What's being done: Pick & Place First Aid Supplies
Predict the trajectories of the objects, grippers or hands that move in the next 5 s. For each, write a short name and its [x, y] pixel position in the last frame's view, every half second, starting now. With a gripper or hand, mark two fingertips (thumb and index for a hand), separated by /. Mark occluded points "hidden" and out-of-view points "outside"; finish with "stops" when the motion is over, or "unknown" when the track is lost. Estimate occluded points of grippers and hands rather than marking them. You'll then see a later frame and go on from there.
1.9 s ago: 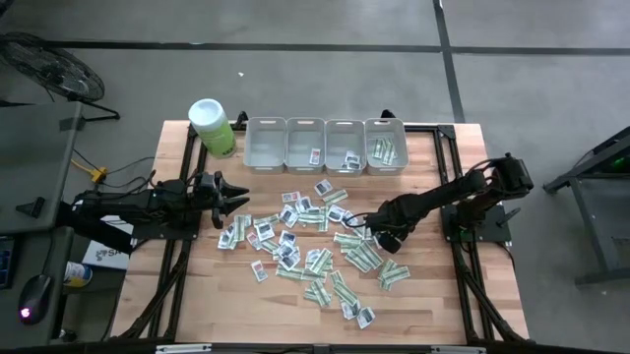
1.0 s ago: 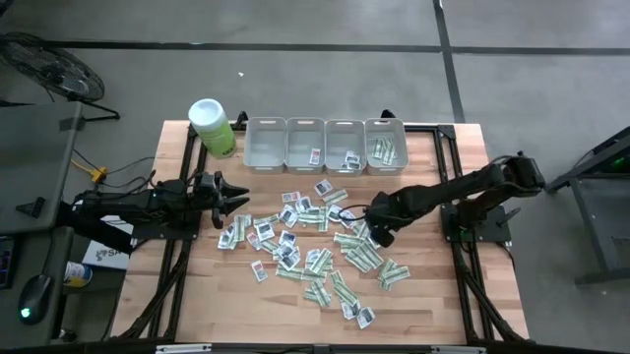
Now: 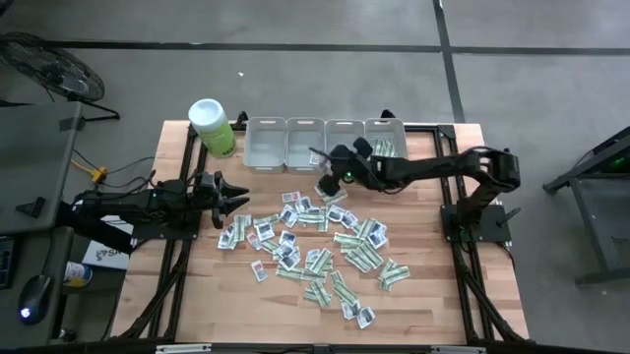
robot's right gripper: [328, 158]/[328, 158] [316, 149]/[316, 149] [312, 145]/[312, 145] [311, 147]/[314, 141] [318, 160]/[322, 152] [349, 187]/[352, 179] [375, 221]/[376, 212] [384, 241]/[384, 232] [385, 247]/[384, 238] [385, 245]/[384, 236] [384, 242]/[383, 235]

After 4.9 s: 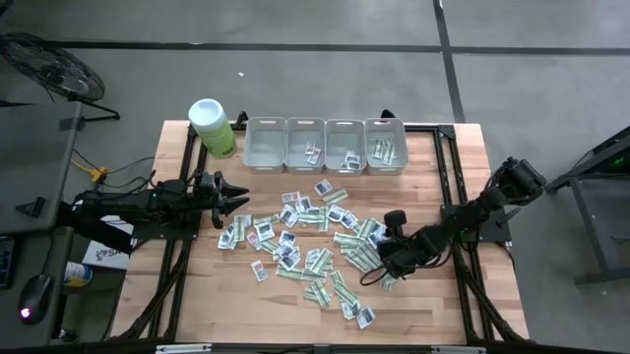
blue and white wipe packet: [377, 239] hidden hidden [371, 236] hidden hidden hidden [296, 185] [278, 187] hidden hidden
green and white wrapped bandage: [367, 229] [368, 221] [369, 214] [369, 214] hidden hidden hidden [369, 214] stops
robot's right gripper: [384, 243]/[383, 235] [383, 240]/[382, 238] [381, 240]/[381, 240] [372, 239]/[372, 239] [345, 226]/[345, 226] [324, 185]/[324, 185] [317, 182]/[317, 182] [294, 184]/[294, 184] [282, 188]/[282, 188] [277, 154]/[277, 154] [269, 148]/[269, 148]

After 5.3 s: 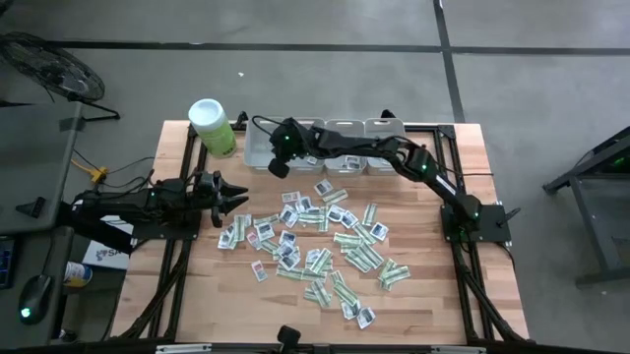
robot's right gripper: [272, 150]/[272, 150] [270, 154]/[273, 148] [271, 173]/[273, 163] [306, 205]/[308, 195] [349, 218]/[352, 209] [363, 231]/[366, 222] [369, 228]/[371, 219] [367, 226]/[369, 219] [367, 226]/[368, 222] [367, 224]/[367, 224] [371, 202]/[371, 202]

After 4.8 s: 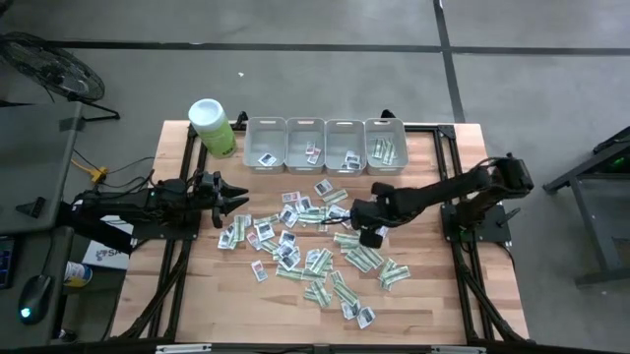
robot's right gripper: [366, 214]/[366, 214] [378, 181]/[378, 181] [390, 155]/[390, 155] [388, 156]/[388, 154] [398, 150]/[400, 142] [405, 175]/[410, 170] [394, 203]/[398, 197] [380, 231]/[379, 223] [381, 245]/[381, 233] stops

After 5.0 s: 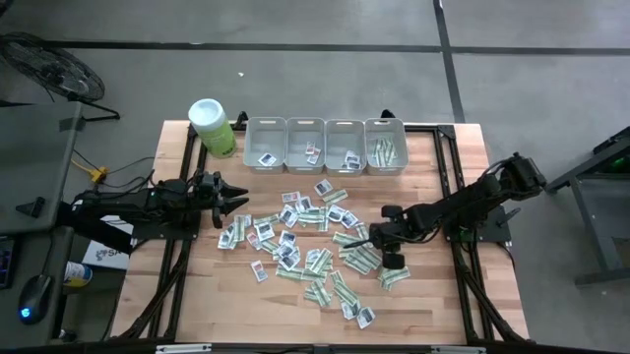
blue and white wipe packet: hidden hidden hidden hidden hidden hidden hidden [270, 136] [269, 141] [276, 157] [276, 157]
human hand: outside outside outside outside outside outside outside [296, 352]/[287, 342] [296, 350]/[287, 335] [300, 348]/[294, 329] outside
robot's right gripper: [383, 241]/[383, 237] [381, 237]/[381, 237] [388, 216]/[388, 216] [380, 189]/[380, 189] [360, 167]/[360, 167] [323, 150]/[323, 150] [294, 146]/[294, 146] [269, 142]/[269, 142] [269, 144]/[269, 144] [277, 142]/[276, 134] [306, 148]/[305, 139]

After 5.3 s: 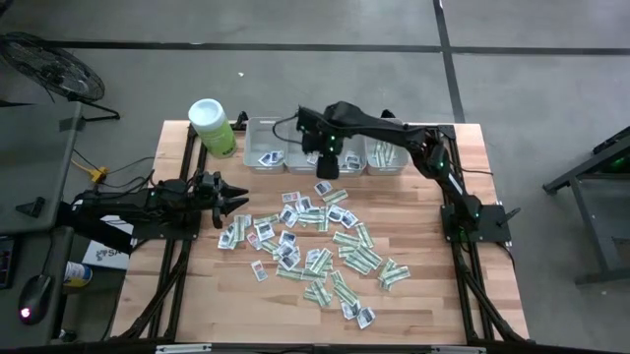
green and white wrapped bandage: [364, 235] [364, 235] [364, 235] [364, 235] [364, 235] [364, 235] [363, 233] [364, 227] [371, 216] hidden [386, 148]
robot's right gripper: [326, 166]/[327, 159] [343, 196]/[347, 189] [340, 199]/[344, 192] [360, 213]/[366, 207] [365, 227]/[366, 219] [363, 227]/[363, 219] [361, 233]/[361, 225] [364, 229]/[364, 229] [375, 205]/[375, 205] [385, 160]/[385, 160] [386, 139]/[386, 139]

